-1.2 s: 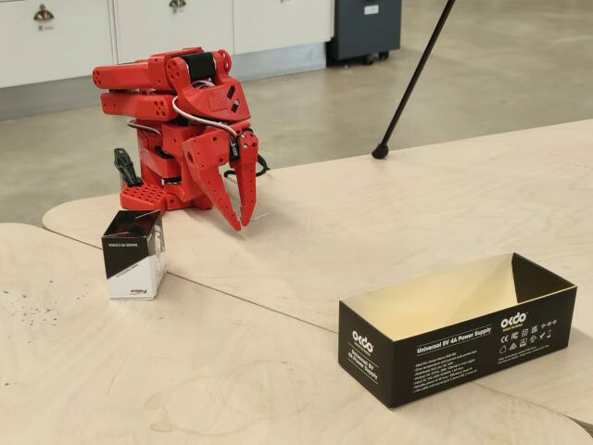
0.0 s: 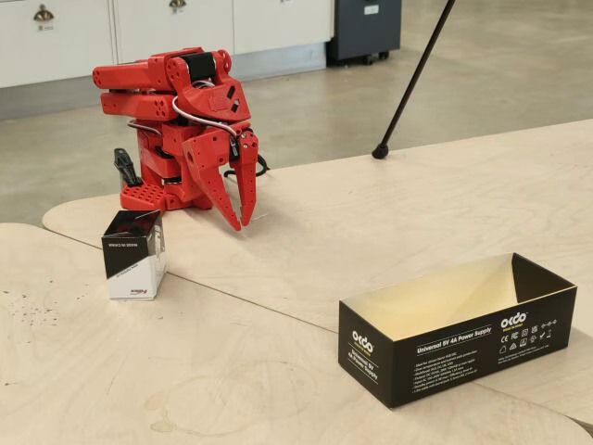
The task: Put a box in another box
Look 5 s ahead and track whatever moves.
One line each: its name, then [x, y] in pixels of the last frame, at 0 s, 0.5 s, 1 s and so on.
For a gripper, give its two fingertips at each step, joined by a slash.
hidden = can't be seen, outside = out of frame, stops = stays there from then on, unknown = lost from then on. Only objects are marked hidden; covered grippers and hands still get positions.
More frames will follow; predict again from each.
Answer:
small black and white box: [134, 254] [134, 254] [134, 254] [134, 254] [134, 254] [134, 254] [134, 254] [134, 254] [134, 254] [132, 254] [211, 215]
red robot gripper: [238, 230]/[245, 225] [238, 230]/[245, 225] [238, 230]/[245, 225] [241, 229]/[249, 224] [266, 204]/[296, 189] [223, 200]/[268, 187] [160, 203]/[220, 197] [121, 216]/[189, 213] [97, 236]/[170, 235] [101, 263]/[170, 261] [177, 221]/[244, 217]

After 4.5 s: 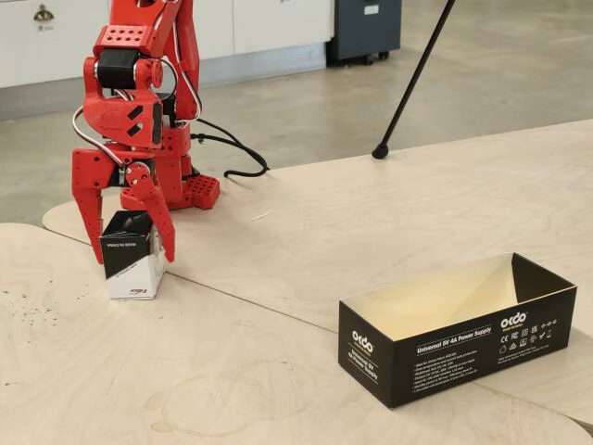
small black and white box: [132, 254] [211, 215] [289, 176] [367, 136] [397, 170] [428, 204] [456, 241] [472, 282] [469, 287] [466, 291] [466, 291]
red robot gripper: [101, 263]/[170, 261] [177, 221]/[244, 217] [254, 178]/[317, 173] [330, 135]/[390, 129] [359, 172]/[420, 162] [389, 208]/[450, 194] [414, 243]/[476, 220] [405, 258]/[462, 213] [331, 216]/[375, 191] [264, 192]/[291, 184] [224, 232]/[231, 227]

